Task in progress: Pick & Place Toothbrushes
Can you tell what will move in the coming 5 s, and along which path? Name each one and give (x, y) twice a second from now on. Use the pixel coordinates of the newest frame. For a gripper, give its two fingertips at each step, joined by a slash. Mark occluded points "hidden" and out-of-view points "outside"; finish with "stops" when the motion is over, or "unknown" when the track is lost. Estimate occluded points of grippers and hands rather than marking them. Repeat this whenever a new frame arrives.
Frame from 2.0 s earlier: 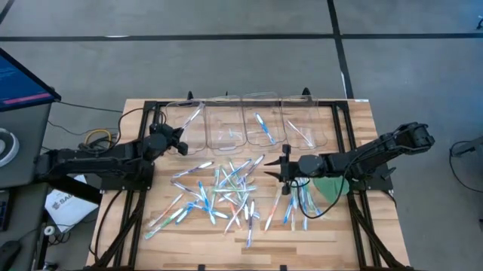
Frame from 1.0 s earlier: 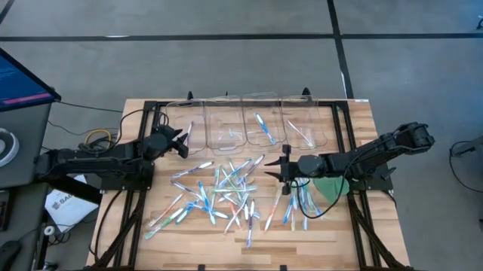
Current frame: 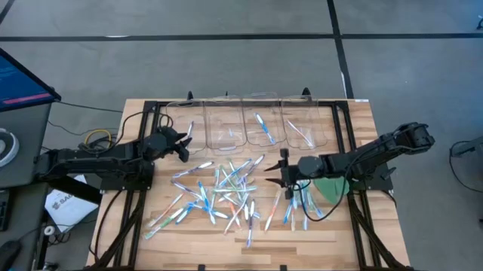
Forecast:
robot's left gripper: (187, 134)/(191, 138) (187, 134)/(192, 138) (192, 138)/(195, 144) (193, 140)/(196, 146) (197, 141)/(199, 147) (201, 158)/(202, 166) stops
robot's right gripper: (265, 179)/(264, 172) (264, 181)/(263, 167) (264, 182)/(263, 167) (265, 181)/(264, 166) (267, 182)/(266, 167) (277, 187)/(274, 172) (281, 178)/(287, 167) (281, 182)/(288, 171) (281, 175)/(290, 166) stops

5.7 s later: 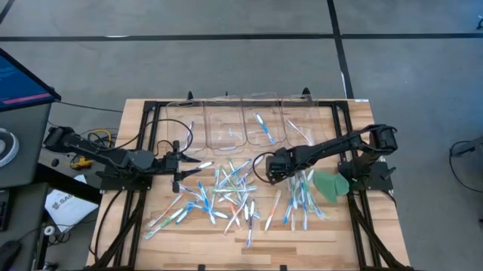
lilac and white toothbrush: (288, 174) (288, 174) (288, 174) (280, 173) (269, 171) (252, 169) (237, 167) (232, 164) (227, 162) stops
robot's left gripper: (201, 162)/(201, 170) (201, 162)/(201, 170) (201, 162)/(201, 169) (201, 160)/(201, 167) (201, 162)/(201, 170) (204, 162)/(204, 172) (210, 155)/(211, 171) (212, 153)/(212, 170) (216, 151)/(216, 169) (220, 151)/(220, 166) (220, 158)/(220, 160)
robot's right gripper: (277, 176)/(288, 170) (278, 176)/(288, 170) (281, 175)/(284, 173) (279, 175)/(280, 175) (276, 172)/(276, 172) (257, 166)/(257, 166) (233, 171)/(233, 170) (227, 166)/(227, 166) stops

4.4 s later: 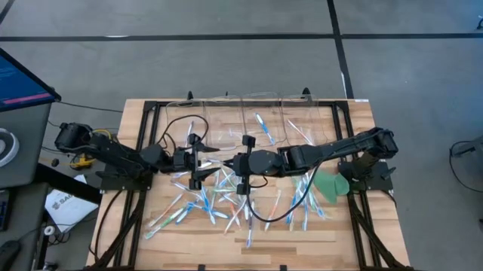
lilac and white toothbrush: (226, 162) (225, 162) (224, 162) (212, 146) (200, 129) hidden hidden hidden (195, 138) stops
robot's left gripper: (220, 151)/(221, 167) (220, 156)/(220, 161) (221, 159)/(221, 161) (222, 158)/(222, 160) (208, 130)/(208, 131) (190, 107)/(190, 108) (190, 114)/(191, 115) (190, 118)/(192, 120) (186, 113)/(189, 115) (189, 130)/(191, 134) (205, 154)/(205, 159)
robot's right gripper: (224, 163)/(224, 163) (225, 163)/(225, 163) (229, 168)/(231, 156) (266, 169)/(270, 152) (295, 176)/(300, 160) (297, 190)/(300, 174) (295, 189)/(298, 173) (293, 190)/(296, 174) (289, 191)/(292, 175) (283, 191)/(283, 175) (281, 191)/(279, 176)

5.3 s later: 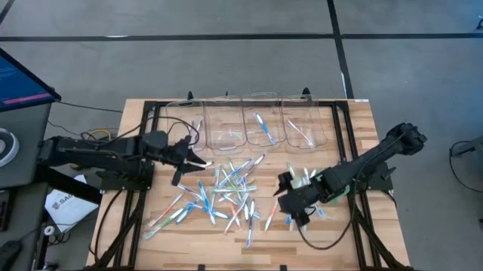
robot's right gripper: (279, 211)/(274, 197) (276, 211)/(269, 199) (278, 214)/(272, 201) (277, 214)/(271, 202) (276, 211)/(271, 203) (272, 205)/(272, 205) (278, 185)/(278, 185) (282, 164)/(282, 164) (312, 120)/(312, 120) (305, 115)/(306, 114) (301, 123)/(306, 120)

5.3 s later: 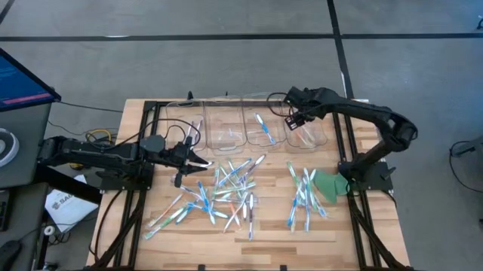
robot's right gripper: (300, 118)/(307, 114) (289, 153)/(294, 148) (290, 176)/(294, 169) (293, 180)/(298, 171) (296, 182)/(301, 174) (294, 183)/(298, 175) (294, 183)/(299, 174) (295, 183)/(300, 174) (294, 182)/(299, 173) (294, 184)/(299, 176) (289, 184)/(294, 177)

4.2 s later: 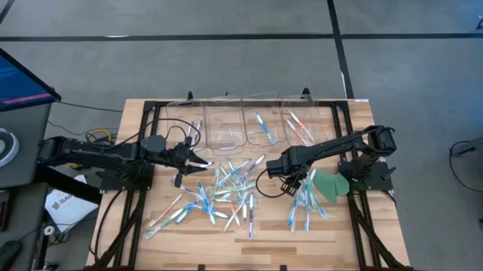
green and white toothbrush: (295, 180) (295, 180) (294, 180) (292, 181) (290, 181) (288, 181) hidden (260, 180) (246, 176) (234, 172) (229, 169)
robot's left gripper: (208, 164)/(207, 169) (208, 164)/(207, 169) (208, 164)/(207, 169) (208, 164)/(207, 169) (208, 164)/(207, 169) (208, 164)/(207, 169) (208, 164)/(207, 169) (210, 169)/(208, 174) (223, 162)/(221, 175) stops
robot's right gripper: (296, 182)/(301, 174) (291, 184)/(296, 176) (288, 184)/(294, 177) (284, 184)/(289, 177) (286, 187)/(291, 180) (286, 185)/(288, 182) (284, 186)/(284, 185) (265, 180)/(266, 179) (239, 180)/(239, 179) (235, 170)/(235, 169) (234, 164)/(234, 163)

